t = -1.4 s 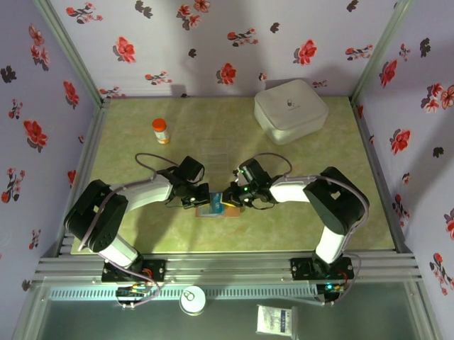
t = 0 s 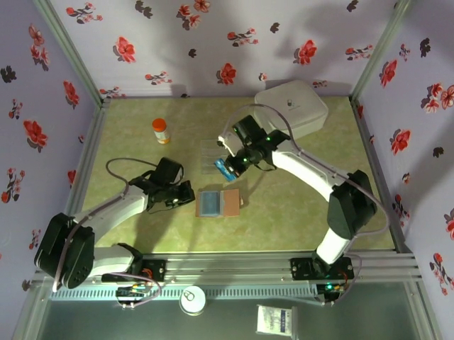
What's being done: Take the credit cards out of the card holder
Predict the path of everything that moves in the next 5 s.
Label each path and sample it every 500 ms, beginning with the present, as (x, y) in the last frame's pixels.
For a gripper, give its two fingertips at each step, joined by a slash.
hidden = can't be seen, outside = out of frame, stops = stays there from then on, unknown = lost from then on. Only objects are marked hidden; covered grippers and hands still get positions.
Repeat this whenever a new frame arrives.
blue credit card: (225, 170) (222, 165) (219, 161) (219, 162) (220, 166) stops
robot's left gripper: (193, 198)/(193, 198) (186, 202)/(186, 202) (184, 202)/(184, 202) (184, 204)/(184, 204) (184, 205)/(184, 205) (184, 205)/(184, 205) (184, 205)/(184, 205) (185, 205)/(185, 205) (185, 205)/(185, 205) (190, 203)/(190, 203) (199, 203)/(199, 203)
robot's right gripper: (228, 168)/(228, 168) (218, 154)/(218, 154) (218, 153)/(218, 153) (220, 160)/(220, 160) (218, 164)/(218, 164) (216, 165)/(217, 163) (218, 156)/(218, 156) (220, 160)/(220, 160) (219, 158)/(219, 158) (219, 152)/(220, 151) (219, 178)/(221, 178)

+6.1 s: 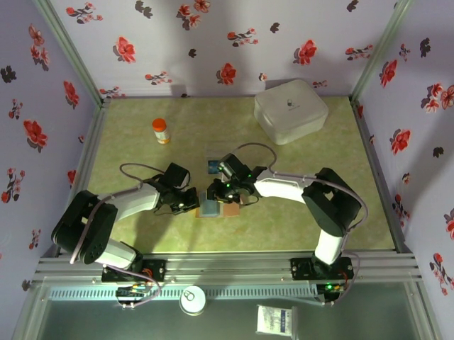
robot's left gripper: (198, 206)/(198, 206) (198, 206)/(198, 206) (198, 206)/(198, 206) (197, 206)/(197, 206) (196, 200)/(196, 200) (203, 199)/(210, 196) (205, 201)/(212, 198) (205, 200)/(211, 197) (211, 197)/(215, 195) (222, 198)/(226, 196) (233, 198)/(241, 196)
robot's right gripper: (209, 198)/(214, 199) (210, 200)/(215, 201) (213, 201)/(217, 202) (216, 202)/(219, 202) (218, 203)/(221, 204) (219, 203)/(222, 204) (220, 204)/(222, 204) (220, 204)/(222, 204) (221, 203)/(223, 203) (233, 192)/(236, 193) (250, 192)/(255, 193)

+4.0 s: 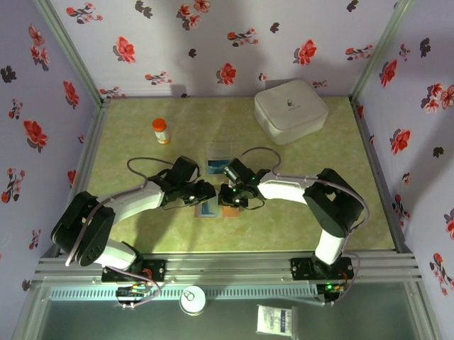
robot's left gripper: (210, 197)/(215, 195) (222, 198)/(226, 196) (233, 198)/(241, 196) (224, 191)/(230, 188) (205, 193)/(207, 192) (204, 200)/(204, 200) (202, 200)/(202, 200) (201, 201)/(201, 201) (201, 201)/(201, 201) (200, 201)/(200, 201) (208, 199)/(208, 199)
robot's right gripper: (221, 203)/(223, 203) (232, 192)/(236, 193) (250, 192)/(255, 193) (245, 194)/(250, 195) (225, 196)/(230, 197) (215, 197)/(220, 198) (212, 198)/(217, 199) (212, 200)/(216, 201) (213, 200)/(218, 201) (217, 200)/(221, 200) (217, 200)/(222, 201)

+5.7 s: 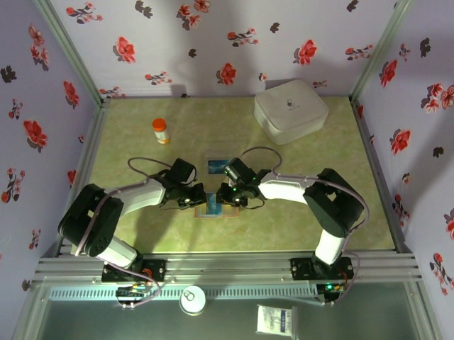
blue credit card: (214, 203) (215, 203) (216, 203) (219, 198) (224, 184) (225, 169) (221, 163) (221, 164) (220, 167) stops
robot's left gripper: (206, 202)/(206, 202) (206, 201)/(206, 201) (206, 201)/(206, 201) (205, 202)/(205, 202) (204, 198)/(204, 198) (197, 196)/(197, 196) (194, 196)/(194, 196) stops
robot's right gripper: (219, 201)/(223, 202) (217, 201)/(220, 203) (218, 200)/(220, 200) (224, 197)/(225, 198) (226, 183)/(226, 183) (227, 166)/(227, 166) (220, 158)/(220, 158) (220, 159)/(220, 159) (220, 165)/(220, 164) (220, 165)/(220, 163) (220, 157)/(220, 157)

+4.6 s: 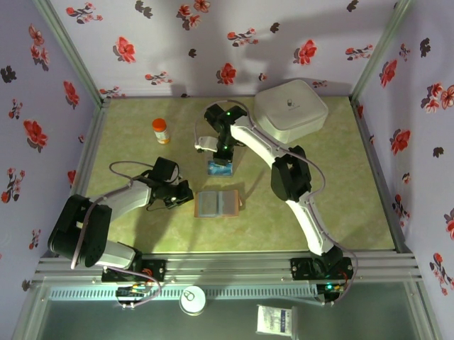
robot's left gripper: (192, 198)/(192, 198) (193, 198)/(193, 198) (193, 198)/(193, 198) (193, 199)/(193, 199) (193, 199)/(193, 199) (196, 198)/(196, 198) (199, 202)/(199, 202) (197, 205)/(197, 205) stops
robot's right gripper: (220, 164)/(221, 162) (220, 158)/(221, 157) (220, 159)/(220, 159) (221, 161)/(221, 161) (221, 158)/(221, 158) (224, 164)/(225, 164) (216, 184)/(219, 185) (206, 192)/(211, 193) (208, 201)/(213, 202) (210, 204)/(215, 205) (214, 206)/(219, 206)

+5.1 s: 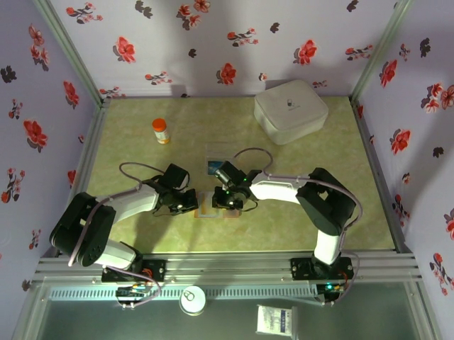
robot's left gripper: (196, 207)/(196, 207) (196, 202)/(197, 202) (202, 202)/(208, 200) (208, 201)/(211, 200) (214, 197)/(216, 196) (225, 199)/(230, 197) (226, 198)/(235, 196) (227, 200)/(237, 198) (220, 193)/(230, 190) (207, 196)/(217, 192) (200, 198)/(208, 194)
robot's right gripper: (215, 206)/(219, 206) (217, 206)/(221, 207) (218, 207)/(221, 207) (218, 207)/(221, 207) (222, 194)/(227, 194) (241, 190)/(245, 191) (241, 190)/(245, 192) (241, 190)/(245, 192) (235, 196)/(240, 197) (228, 204)/(236, 205) (220, 204)/(226, 205)

